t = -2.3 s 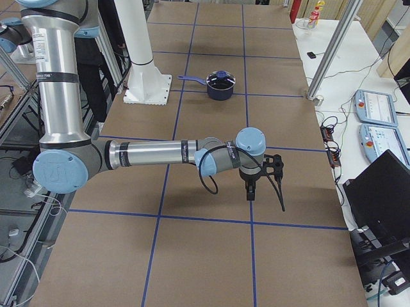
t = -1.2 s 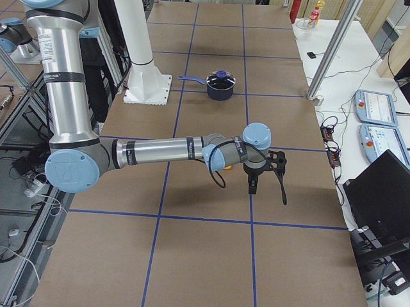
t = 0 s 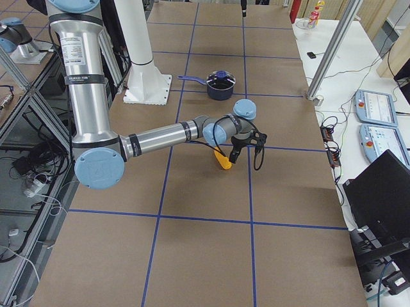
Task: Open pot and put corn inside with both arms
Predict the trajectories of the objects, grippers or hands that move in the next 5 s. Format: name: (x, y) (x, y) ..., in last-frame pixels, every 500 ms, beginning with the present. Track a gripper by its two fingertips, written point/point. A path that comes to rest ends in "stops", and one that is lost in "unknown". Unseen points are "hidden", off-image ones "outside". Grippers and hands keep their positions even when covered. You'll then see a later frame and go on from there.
yellow corn cob: (223, 159) (223, 159) (223, 159) (223, 159) (223, 158) (225, 156) (227, 154) (231, 150) (235, 146) (238, 143) (242, 140)
robot's left gripper: (244, 13)/(243, 16) (238, 25)/(238, 29) (236, 39)/(238, 44) (237, 47)/(239, 53) (237, 49)/(239, 56) (238, 51)/(240, 58) (237, 53)/(239, 60) (236, 57)/(237, 64) (230, 63)/(231, 71) (223, 68)/(223, 77) (221, 70)/(221, 79)
robot's right gripper: (241, 147)/(234, 162) (231, 146)/(223, 160) (226, 150)/(219, 163) (226, 153)/(219, 167) (227, 152)/(221, 165) (228, 151)/(224, 160) (229, 151)/(226, 156) (232, 146)/(230, 151) (237, 144)/(234, 149) (242, 139)/(240, 144) (244, 137)/(241, 142)

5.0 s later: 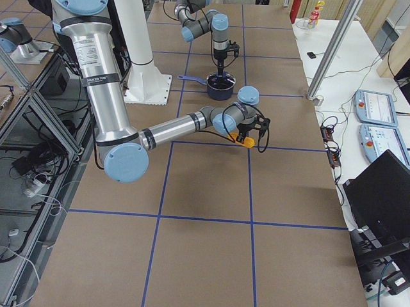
yellow corn cob: (242, 140) (242, 140) (243, 139) (245, 133) (240, 114) (236, 95) (231, 82) (225, 82) (219, 82) (216, 84) (219, 88)
glass lid with blue knob: (221, 79) (221, 79) (222, 77) (224, 71) (225, 59) (226, 47) (226, 38) stops
robot's left gripper: (221, 70)/(221, 79) (221, 72)/(220, 79) (221, 73)/(220, 79) (224, 65)/(223, 71) (226, 51)/(224, 56) (229, 40)/(226, 44) (228, 32)/(225, 36) (224, 30)/(221, 34) stops
robot's right gripper: (244, 137)/(241, 142) (244, 138)/(241, 143) (244, 138)/(242, 143) (247, 131)/(244, 136) (249, 112)/(245, 117) (242, 93)/(239, 97) (233, 77)/(231, 81) (227, 74)/(224, 78) (221, 77)/(218, 81) (217, 81)/(215, 84) (220, 76)/(217, 82)

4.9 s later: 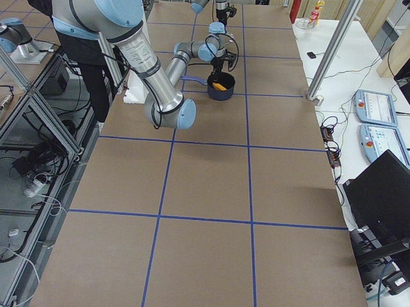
robot's left gripper: (223, 32)/(220, 36) (224, 33)/(221, 37) (226, 36)/(223, 40) (226, 37)/(223, 41) (227, 38)/(224, 42) (228, 38)/(225, 42) (231, 33)/(227, 39) (237, 19)/(233, 23) (239, 8)/(234, 11) (239, 2)/(234, 6) outside/(235, 1)
robot's right gripper: (218, 78)/(216, 83) (226, 71)/(221, 81) (234, 68)/(229, 78) (235, 67)/(231, 77) (236, 66)/(231, 77) (236, 67)/(232, 77) (243, 67)/(239, 78) (260, 84)/(259, 97) (268, 107)/(268, 122) (264, 140)/(266, 158) (256, 160)/(257, 179)

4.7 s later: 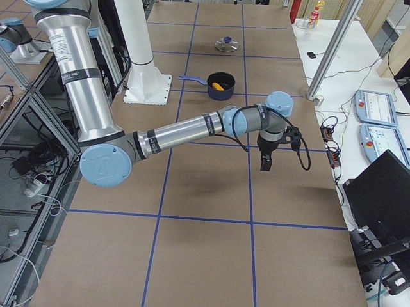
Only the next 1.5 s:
robot's right gripper: (261, 151)/(263, 170) (255, 163)/(254, 182) (250, 170)/(251, 190) (249, 174)/(249, 194)

